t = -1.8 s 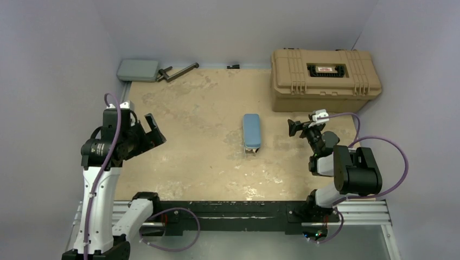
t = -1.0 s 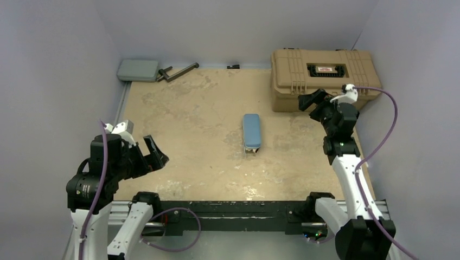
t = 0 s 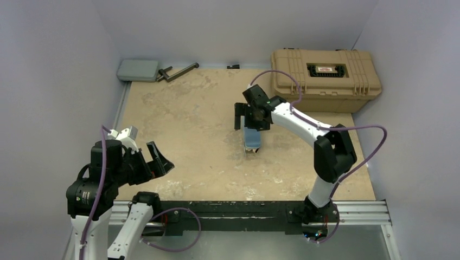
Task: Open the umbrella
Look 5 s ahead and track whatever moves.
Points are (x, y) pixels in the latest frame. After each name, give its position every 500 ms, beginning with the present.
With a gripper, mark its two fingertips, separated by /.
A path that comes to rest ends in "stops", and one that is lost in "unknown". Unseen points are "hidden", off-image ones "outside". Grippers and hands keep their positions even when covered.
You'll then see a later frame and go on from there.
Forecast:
light blue zippered case: (252, 131) (252, 131) (252, 131) (251, 130) (247, 126) (233, 117) (218, 109) (219, 104) (213, 106) (177, 109) (167, 106)
folded beige and black umbrella: (252, 134) (252, 134) (252, 134) (251, 133) (247, 129) (233, 121) (218, 112) (219, 107) (212, 110) (176, 112) (166, 110)
robot's left gripper: (151, 170)/(172, 164) (150, 178)/(170, 171) (150, 180)/(170, 172) (150, 179)/(170, 172) (165, 168)/(182, 164) (187, 143)/(201, 141) (196, 125)/(214, 124) (206, 119)/(223, 116) (209, 120)/(215, 118) (169, 122)/(175, 119) (161, 120)/(168, 117)
robot's right gripper: (237, 127)/(257, 129) (237, 128)/(255, 128) (241, 127)/(261, 126) (245, 136)/(260, 136) (238, 127)/(251, 128) (218, 112)/(231, 117) (207, 114)/(220, 120) (208, 107)/(221, 115) (205, 105)/(223, 119) (227, 114)/(242, 113) (232, 117)/(246, 109)

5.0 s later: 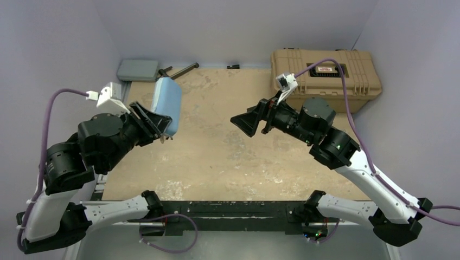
light blue zippered case: (166, 106) (184, 108) (200, 96) (208, 93) (211, 88) (213, 87) (213, 88) (211, 89) (210, 91) (213, 96) (212, 104)
folded beige and black umbrella: (165, 110) (183, 112) (200, 100) (207, 96) (210, 91) (212, 91) (211, 92) (210, 93) (209, 94) (211, 99) (210, 107)
robot's left gripper: (162, 120)/(170, 117) (177, 119)/(185, 116) (194, 108)/(200, 103) (203, 104)/(208, 99) (204, 99)/(209, 94) (208, 100)/(212, 96) (208, 100)/(213, 96) (207, 101)/(212, 97) (203, 103)/(208, 99) (205, 106)/(211, 104) (202, 114)/(208, 113)
robot's right gripper: (232, 117)/(247, 109) (243, 135)/(254, 121) (226, 138)/(231, 122) (216, 133)/(219, 119) (213, 125)/(217, 115) (211, 122)/(214, 114) (212, 117)/(212, 117) (213, 118)/(213, 118) (216, 116)/(216, 116) (216, 116)/(216, 116) (220, 113)/(220, 113)

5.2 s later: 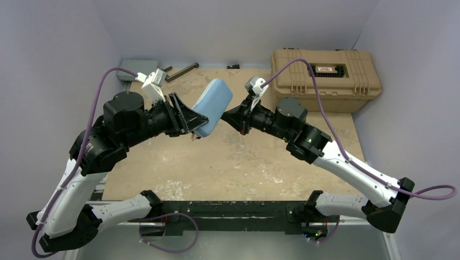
light blue zippered case: (211, 108) (203, 106) (207, 107) (210, 107) (211, 107) (209, 112) (205, 123) (209, 135) (214, 146) (219, 155) (222, 160)
folded beige and black umbrella: (209, 111) (202, 110) (205, 110) (208, 110) (209, 110) (206, 115) (203, 126) (206, 138) (211, 148) (216, 157) (221, 163)
robot's left gripper: (200, 119)/(206, 118) (193, 118)/(200, 117) (198, 118)/(204, 116) (200, 118)/(206, 116) (200, 118)/(206, 116) (196, 122)/(202, 121) (192, 133)/(198, 133) (194, 143)/(200, 145) (200, 154)/(206, 156) (205, 162)/(211, 165) (209, 172)/(214, 176)
robot's right gripper: (221, 114)/(221, 114) (225, 134)/(234, 119) (220, 128)/(227, 114) (218, 113)/(222, 106) (219, 110)/(219, 110) (224, 108)/(224, 108) (227, 109)/(227, 109) (231, 117)/(231, 117) (232, 119)/(232, 119) (237, 127)/(237, 127) (237, 132)/(237, 132)

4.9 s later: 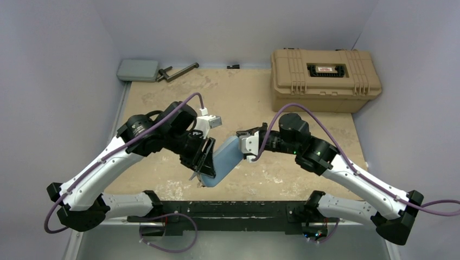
light blue zippered case: (222, 161) (224, 154) (222, 145) (228, 122) (218, 120) (197, 107) (190, 99) stops
folded beige and black umbrella: (220, 163) (232, 167) (250, 200) (254, 200) (254, 200) (254, 200) (254, 200) (254, 200) (254, 200) (252, 200) (233, 182)
robot's left gripper: (209, 173)/(214, 176) (212, 161)/(227, 168) (211, 141)/(229, 148) (169, 122)/(191, 121) (159, 139)/(179, 133) (154, 145)/(175, 140) (158, 138)/(181, 135) (166, 128)/(190, 127) (170, 126)/(193, 122) (173, 129)/(196, 126) (171, 131)/(193, 130)
robot's right gripper: (237, 131)/(237, 131) (239, 127)/(239, 127) (236, 124)/(236, 124) (240, 125)/(240, 125) (219, 118)/(219, 118) (200, 98)/(199, 103) (204, 100)/(207, 111) (233, 139)/(248, 136) (248, 186)/(264, 181) (243, 200)/(253, 195) (231, 186)/(235, 184)

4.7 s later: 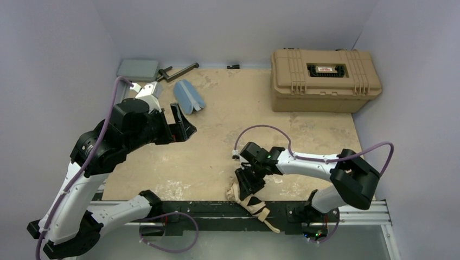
folded beige and black umbrella: (249, 200) (219, 166) (221, 168) (221, 167) (221, 166) (221, 166) (218, 159) (204, 126) (194, 105) (189, 97) (189, 97)
robot's left gripper: (172, 130)/(195, 127) (175, 136)/(196, 136) (185, 134)/(206, 132) (187, 144)/(207, 141) (190, 147)/(209, 145) (185, 145)/(203, 143) (188, 149)/(206, 144) (180, 132)/(194, 126) (183, 113)/(194, 107) (189, 105)/(198, 100) (191, 95)/(197, 93)
robot's right gripper: (243, 197)/(247, 196) (215, 163)/(220, 162) (214, 153)/(230, 150) (231, 165)/(244, 159) (225, 165)/(236, 162) (224, 169)/(231, 168) (226, 167)/(226, 167) (209, 129)/(210, 128) (200, 111)/(201, 111) stops

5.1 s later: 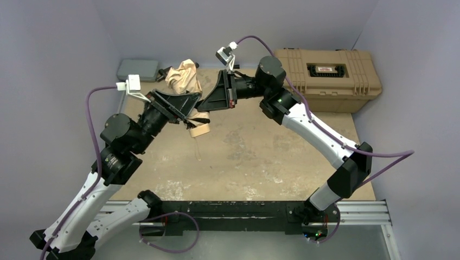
folded beige and black umbrella: (189, 98) (191, 104) (188, 114) (196, 115) (201, 116) (201, 116) (202, 118) (208, 120) (216, 117) (216, 114) (215, 113)
robot's left gripper: (194, 94)/(199, 92) (196, 100)/(199, 99) (198, 111)/(201, 110) (203, 112)/(207, 111) (205, 112)/(209, 110) (206, 112)/(210, 111) (207, 113)/(211, 113) (212, 117)/(216, 116) (223, 114)/(225, 113) (221, 109)/(224, 108) (221, 109)/(224, 109)
robot's right gripper: (198, 110)/(198, 110) (202, 112)/(203, 111) (210, 95)/(215, 92) (209, 106)/(214, 104) (211, 110)/(215, 108) (212, 110)/(215, 109) (214, 112)/(214, 112) (220, 115)/(220, 115) (230, 110)/(230, 110) (231, 115)/(236, 108) (235, 97)/(239, 91)

